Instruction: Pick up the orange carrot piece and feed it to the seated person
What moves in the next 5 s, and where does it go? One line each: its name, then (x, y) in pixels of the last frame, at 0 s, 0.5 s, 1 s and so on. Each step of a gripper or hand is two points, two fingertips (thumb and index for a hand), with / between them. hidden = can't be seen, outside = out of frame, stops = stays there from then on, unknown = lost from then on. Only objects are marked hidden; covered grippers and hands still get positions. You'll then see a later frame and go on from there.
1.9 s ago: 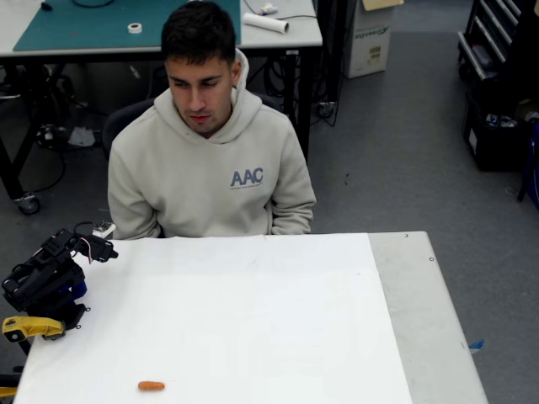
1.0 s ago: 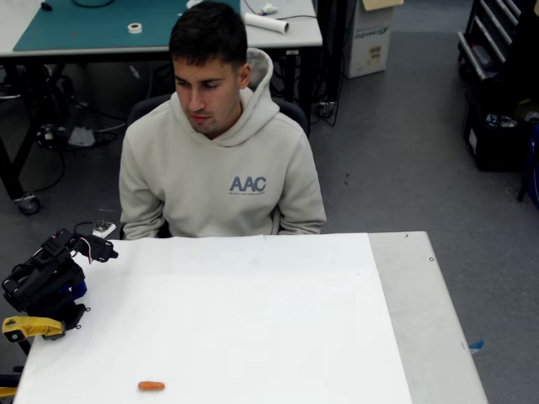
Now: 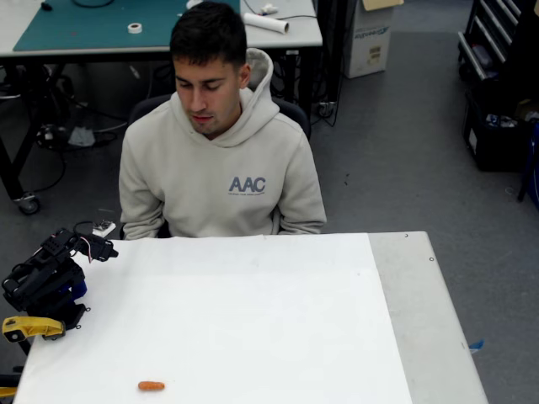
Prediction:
gripper: (118, 255)/(118, 255) (118, 255)/(118, 255) (119, 251)/(119, 251) (129, 245)/(129, 245) (155, 262)/(155, 262) (164, 299)/(164, 299) (161, 343)/(161, 343) (146, 371)/(146, 371) (149, 376)/(149, 376) (153, 373)/(152, 373) (153, 373)/(151, 381)

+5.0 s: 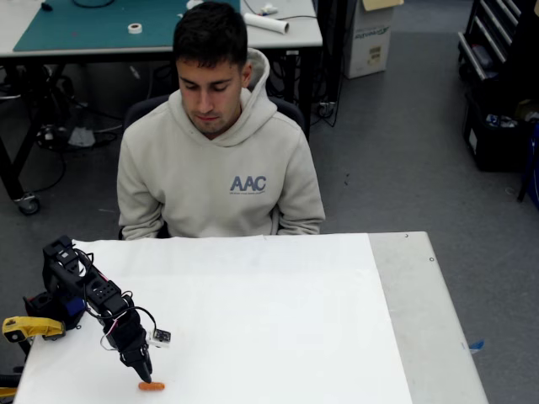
orange baby carrot: (152, 386) (152, 386) (152, 386) (152, 385) (164, 380) (205, 338) (233, 252) (224, 189) (211, 160) (210, 151) (208, 148)
gripper: (153, 373)/(151, 381) (152, 378)/(150, 386) (146, 384)/(144, 392) (146, 384)/(145, 389) (152, 388)/(150, 393) (202, 341)/(202, 344) (232, 258)/(233, 258) (227, 192)/(228, 189) (216, 165)/(216, 161) (216, 155)/(216, 151) (215, 154)/(215, 150)

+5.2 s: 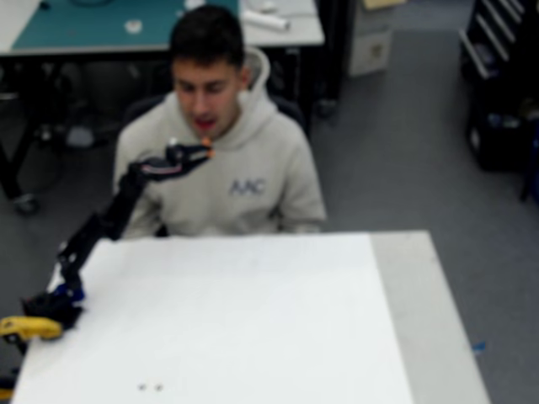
orange baby carrot: (208, 147) (206, 141) (204, 135) (204, 131) (203, 128) stops
gripper: (215, 153)/(215, 149) (213, 141)/(213, 137) (208, 134)/(208, 130) (205, 131)/(204, 127) (215, 140)/(211, 128) (229, 166)/(228, 164) (234, 174)/(234, 174) (228, 184)/(228, 184) (211, 218)/(211, 218) (172, 224)/(172, 224) (141, 223)/(141, 223)

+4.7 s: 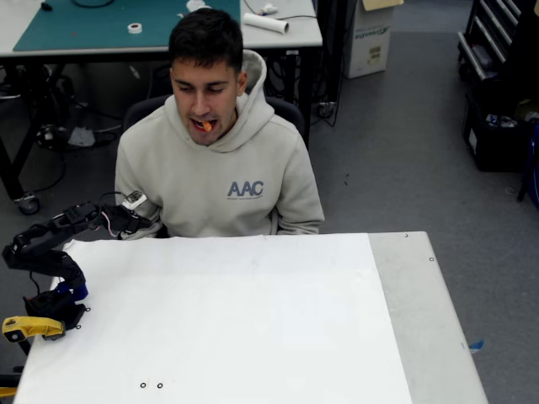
person's hand: outside outside outside outside outside outside outside (231, 216)/(221, 235) (235, 208)/(213, 225) (238, 193)/(211, 208) (236, 189)/(209, 205)
gripper: (156, 223)/(156, 223) (136, 223)/(136, 223) (136, 235)/(136, 235) (127, 256)/(127, 256) stops

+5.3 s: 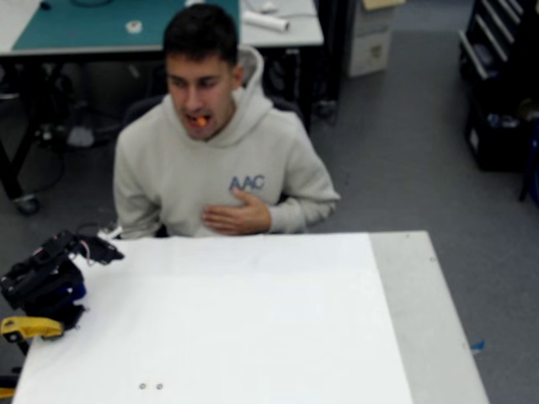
person's hand: (233, 191)/(205, 209) (232, 192)/(205, 210) (230, 195)/(209, 216) (232, 212)/(229, 235) (234, 222)/(241, 241) (234, 222)/(240, 236) (234, 225)/(241, 238) (234, 227)/(240, 242) (235, 222)/(236, 235) stops

